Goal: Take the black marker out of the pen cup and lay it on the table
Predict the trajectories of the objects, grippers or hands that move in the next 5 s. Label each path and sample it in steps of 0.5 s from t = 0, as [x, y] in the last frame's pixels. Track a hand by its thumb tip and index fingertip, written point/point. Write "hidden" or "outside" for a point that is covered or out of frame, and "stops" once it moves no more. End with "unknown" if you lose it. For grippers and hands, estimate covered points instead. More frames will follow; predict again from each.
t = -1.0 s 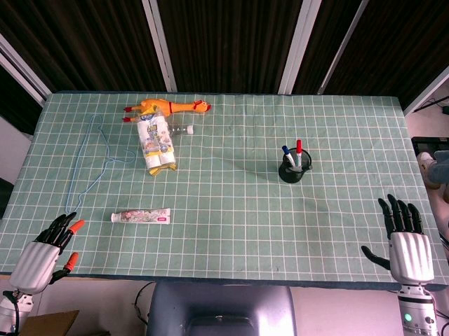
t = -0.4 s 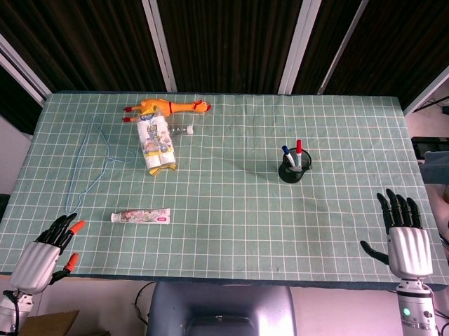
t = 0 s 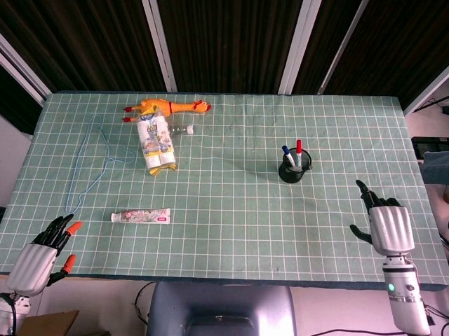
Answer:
right robot hand: [351, 226]/[357, 181] [324, 199]/[324, 169] [316, 178]/[316, 159] [312, 173]/[312, 159] [309, 171]/[310, 161] [307, 171]/[308, 164] [308, 170]/[308, 165] [309, 170]/[308, 165] [309, 170]/[309, 165] [309, 169]/[309, 165] [299, 171]/[299, 165]

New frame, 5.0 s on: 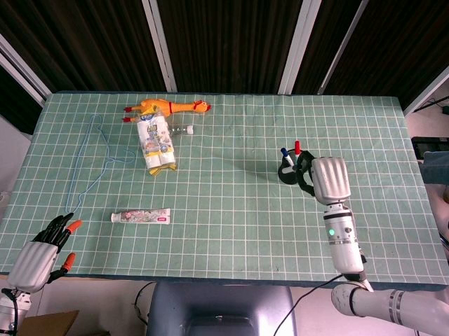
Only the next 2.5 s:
black-capped white marker: [295, 168] [262, 194] [265, 208] [274, 223] stops
right robot hand: [299, 171]/[299, 165] [275, 194]/[274, 188] [283, 203]/[280, 193] [296, 215]/[290, 195] [320, 225]/[316, 179] [347, 238]/[357, 188]

